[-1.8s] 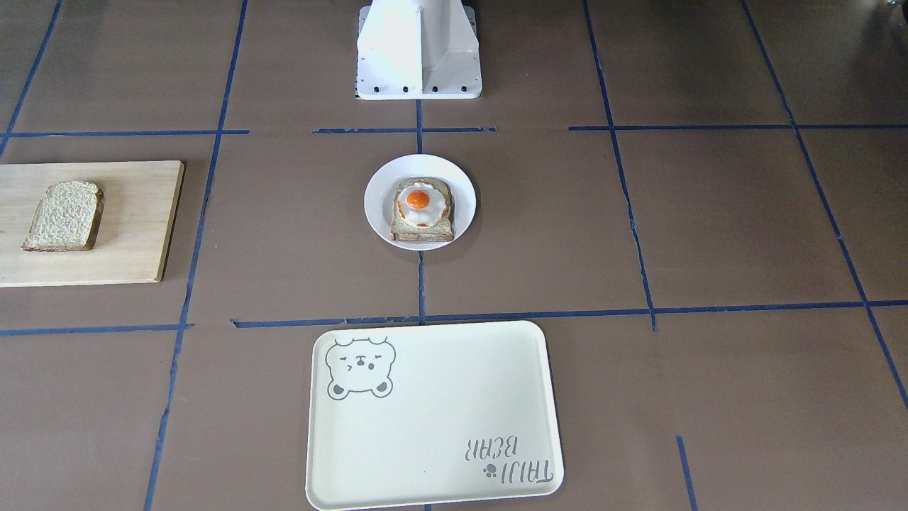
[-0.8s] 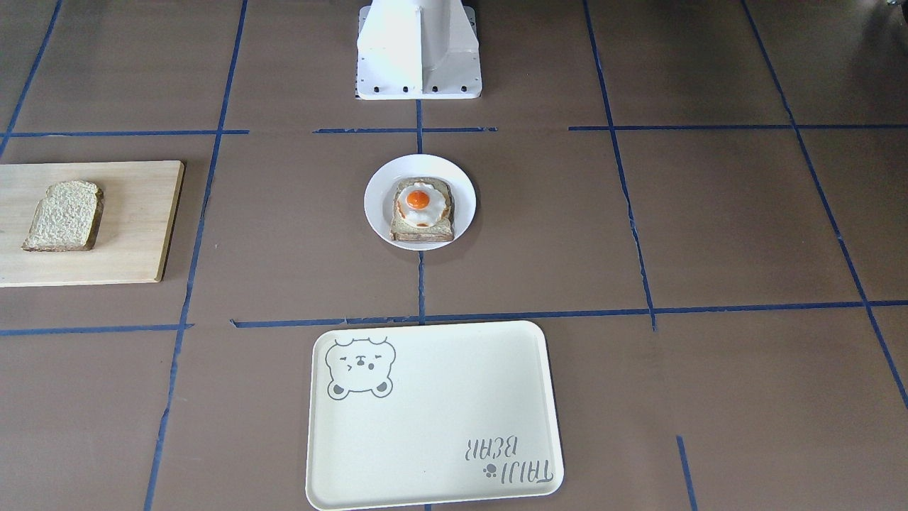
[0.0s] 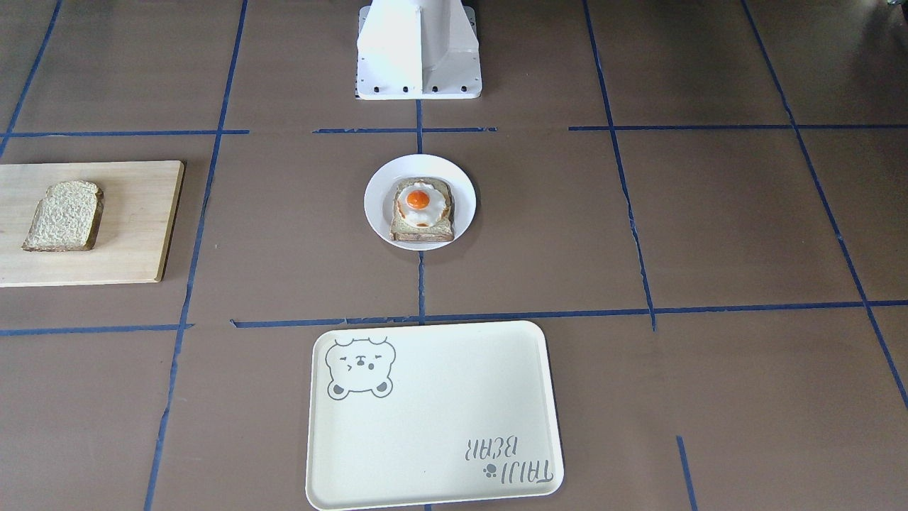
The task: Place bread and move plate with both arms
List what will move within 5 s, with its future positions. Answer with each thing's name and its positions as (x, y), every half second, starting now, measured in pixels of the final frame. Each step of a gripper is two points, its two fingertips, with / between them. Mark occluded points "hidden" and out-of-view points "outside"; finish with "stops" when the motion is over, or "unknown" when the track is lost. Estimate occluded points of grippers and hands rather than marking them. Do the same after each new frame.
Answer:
robot's right gripper: outside outside outside (35, 203)/outside (50, 209)/(1, 213) (54, 214)/(9, 217) (61, 215)/(24, 217) (56, 217)/(29, 219) (45, 220)/(37, 220) (45, 219)/(42, 219) (48, 216)/(45, 216)

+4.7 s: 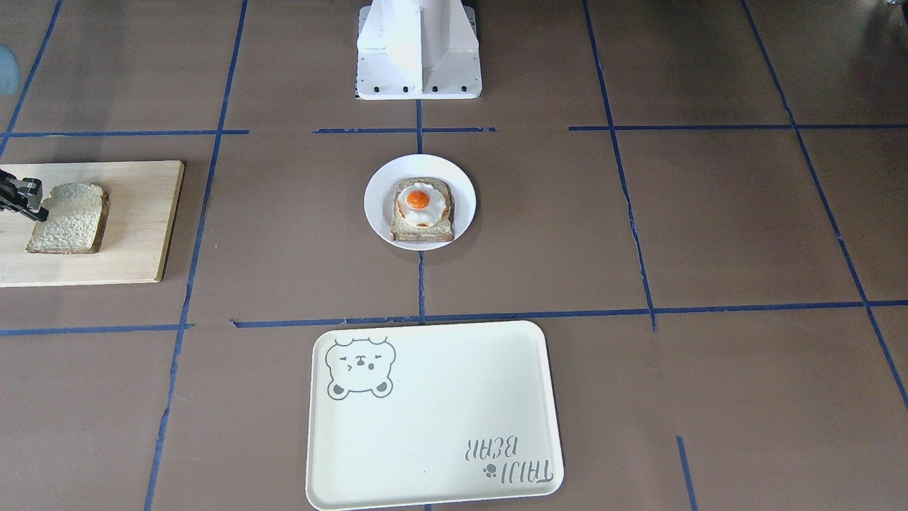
plain bread slice: (70, 219) (83, 226) (105, 232) (280, 215) (364, 195) (419, 183) (418, 192) stops
robot's left gripper: outside outside outside outside outside outside outside outside outside outside/(906, 179) (851, 209)/(812, 197)
robot's right gripper: (47, 218)/(44, 218) (42, 215)/(40, 215) (72, 217)/(71, 217) (246, 202)/(245, 202) (384, 169)/(383, 169) (397, 172)/(395, 172) (394, 181)/(393, 182) (411, 183)/(401, 188) (406, 184)/(373, 200) (351, 200)/(307, 211) (263, 244)/(208, 249)

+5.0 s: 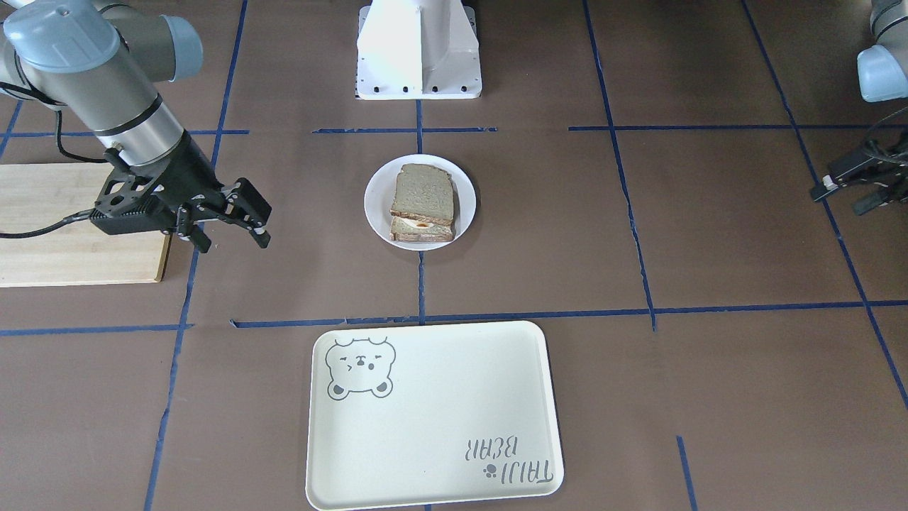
plain bread slice: (424, 194) (424, 194) (424, 194) (424, 194) (424, 194) (424, 194) (424, 194) (423, 194) (420, 192) (409, 189) (406, 226)
round white plate: (420, 202) (420, 202) (420, 202) (420, 202) (420, 202) (420, 202) (420, 202) (420, 202) (418, 201) (409, 197) (406, 233)
bread slice with fried egg: (423, 210) (423, 210) (423, 210) (423, 210) (423, 210) (423, 210) (423, 210) (423, 210) (420, 210) (410, 208) (410, 246)
robot's left gripper: (852, 209)/(813, 197) (735, 227)/(700, 221) (621, 217)/(598, 213) (553, 194)/(536, 188) (507, 191)/(494, 187) (486, 196)/(473, 194) (475, 197)/(464, 195) (464, 196)/(454, 195) (456, 195)/(447, 193) (444, 184)/(442, 183) (440, 187)/(438, 186)
robot's right gripper: (264, 243)/(209, 249) (162, 253)/(94, 262) (57, 227)/outside (0, 203)/outside outside outside outside outside outside outside outside

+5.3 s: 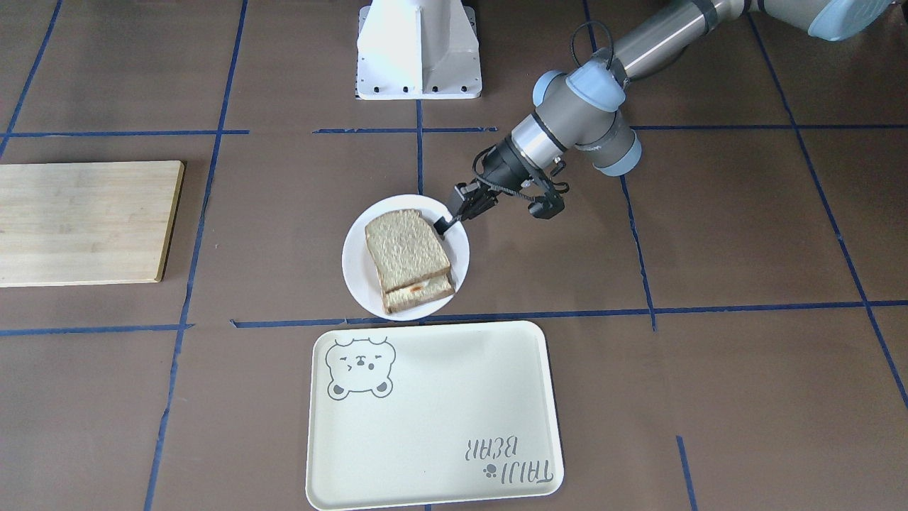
plain bread slice: (406, 250) (427, 343) (444, 405) (451, 405) stops
round white plate: (406, 257) (430, 346) (447, 407) stops
bread slice with fried egg: (411, 271) (438, 362) (457, 423) stops
robot's left gripper: (440, 230)/(439, 230) (459, 336)/(458, 338) (464, 362)/(463, 363) (488, 359)/(482, 367) (567, 296)/(538, 318) (707, 228)/(659, 241) (885, 209)/(821, 214) outside outside outside outside

